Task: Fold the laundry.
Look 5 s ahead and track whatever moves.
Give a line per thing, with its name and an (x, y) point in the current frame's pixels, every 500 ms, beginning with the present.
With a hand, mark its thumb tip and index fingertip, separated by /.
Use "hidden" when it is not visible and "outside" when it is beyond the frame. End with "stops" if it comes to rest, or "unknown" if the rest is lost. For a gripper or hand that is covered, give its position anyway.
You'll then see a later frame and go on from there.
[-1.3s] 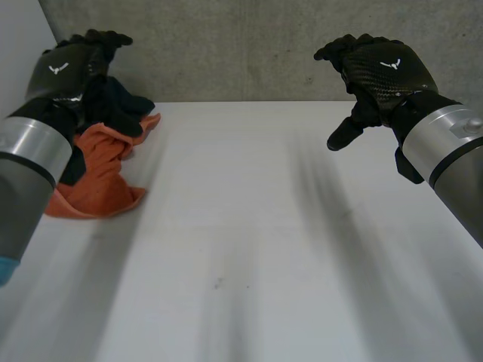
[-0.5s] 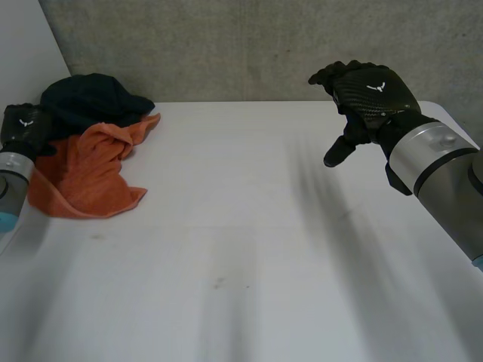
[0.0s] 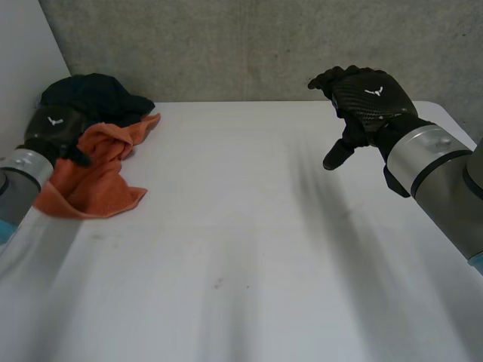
orange towel: (89, 170) (99, 160) (109, 150) (119, 140) (309, 240) (309, 240) (309, 240) (309, 240) (309, 241) (309, 239) (309, 236)
dark green cloth: (89, 107) (90, 109) (91, 110) (92, 112) (98, 127) stops
left robot hand: (89, 162)/(97, 117) (100, 146)/(108, 107) (110, 130)/(119, 97) (121, 115)/(130, 87) (272, 222)/(312, 134) (209, 229)/(240, 177) (215, 234)/(244, 182) (218, 237)/(246, 185) (221, 241)/(247, 187) (223, 244)/(248, 189) (224, 246)/(249, 190)
right robot hand: (327, 166)/(309, 87) (341, 158)/(326, 79) (355, 149)/(342, 72) (369, 141)/(358, 64) (398, 130)/(388, 51) (363, 266)/(326, 204) (372, 335)/(334, 276) (370, 330)/(333, 271) (368, 325)/(332, 266) (360, 289)/(333, 241) (347, 231)/(334, 203)

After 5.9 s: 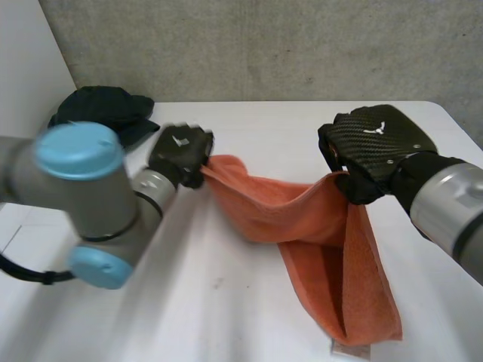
orange towel: (313, 235) (272, 235) (270, 235) (268, 234) (256, 219) (241, 201) (222, 204) (214, 208) (220, 188) (235, 157) (229, 115)
left robot hand: (198, 183)/(207, 162) (151, 193)/(166, 166) (150, 191)/(163, 167) (148, 189)/(159, 167) (130, 172)/(139, 151) (106, 151)/(114, 131) (101, 161)/(108, 141) (100, 169)/(107, 150) (87, 155)/(94, 134) (87, 125)/(96, 102) (100, 95)/(112, 72)
right robot hand: (340, 183)/(335, 167) (309, 232)/(275, 175) (337, 275)/(313, 218) (366, 319)/(350, 262) (372, 257)/(359, 217) (371, 170)/(361, 150) (351, 187)/(333, 148) (345, 222)/(332, 174) (369, 191)/(355, 164) (396, 117)/(383, 100) (376, 88)/(366, 71)

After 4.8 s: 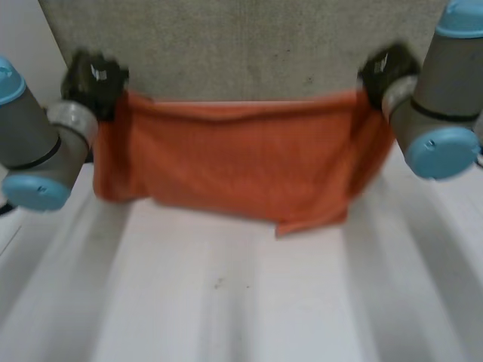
orange towel: (241, 158) (211, 49) (239, 152) (251, 193) (252, 194) (253, 194) (249, 196) (248, 249) (248, 249) (255, 243) (255, 243)
left robot hand: (109, 115)/(123, 92) (87, 64)/(97, 41) (104, 196)/(124, 146) (114, 240)/(121, 204) (138, 238)/(141, 204) (153, 227)/(153, 206) (104, 219)/(115, 198) (98, 259)/(130, 220) (134, 295)/(165, 227) (125, 344)/(153, 287) (115, 327)/(134, 300)
right robot hand: (377, 107)/(365, 90) (374, 59)/(366, 41) (392, 185)/(374, 159) (397, 236)/(376, 205) (394, 243)/(374, 211) (395, 249)/(373, 217) (415, 235)/(386, 204) (455, 253)/(419, 224) (422, 238)/(397, 210) (429, 235)/(406, 207) (431, 238)/(408, 210)

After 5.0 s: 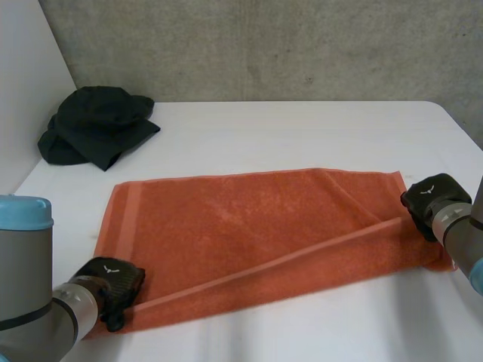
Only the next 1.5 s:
orange towel: (255, 243) (256, 244) (260, 246) (267, 223)
left robot hand: (115, 327)/(134, 300) (102, 343)/(124, 308) (77, 333)/(107, 300) (120, 219)/(135, 200)
right robot hand: (431, 238)/(408, 210) (443, 246)/(418, 219) (466, 262)/(436, 236) (416, 193)/(400, 172)

